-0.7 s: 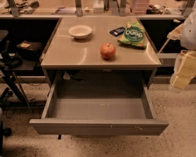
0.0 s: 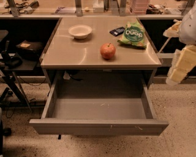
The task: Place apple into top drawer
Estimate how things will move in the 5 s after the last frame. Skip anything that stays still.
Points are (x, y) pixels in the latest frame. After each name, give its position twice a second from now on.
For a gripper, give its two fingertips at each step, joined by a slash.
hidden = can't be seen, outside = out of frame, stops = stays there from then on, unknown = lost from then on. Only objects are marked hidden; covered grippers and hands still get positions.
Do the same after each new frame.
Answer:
robot gripper: (170, 82)/(164, 34) (149, 66)/(148, 27) (129, 49)/(131, 21) (128, 51)/(130, 23) (122, 51)/(126, 26) (117, 51)/(122, 29) (113, 53)/(119, 32) (106, 55)/(111, 37) (106, 58)/(111, 39) (104, 56)/(109, 41) (103, 54)/(107, 43)

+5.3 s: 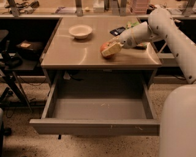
red apple: (107, 50) (112, 46) (109, 44) (103, 44) (108, 59) (111, 71) (116, 80) (120, 86) (119, 88) (117, 93) (114, 98)
robot gripper: (103, 54)/(107, 43) (107, 51)/(112, 37) (102, 52)/(110, 33) (92, 55)/(105, 31) (95, 69)/(110, 45) (100, 79)/(113, 61) (107, 87)/(118, 72) (111, 91)/(122, 78) (111, 93)/(121, 79) (110, 96)/(119, 86) (108, 100)/(116, 91)

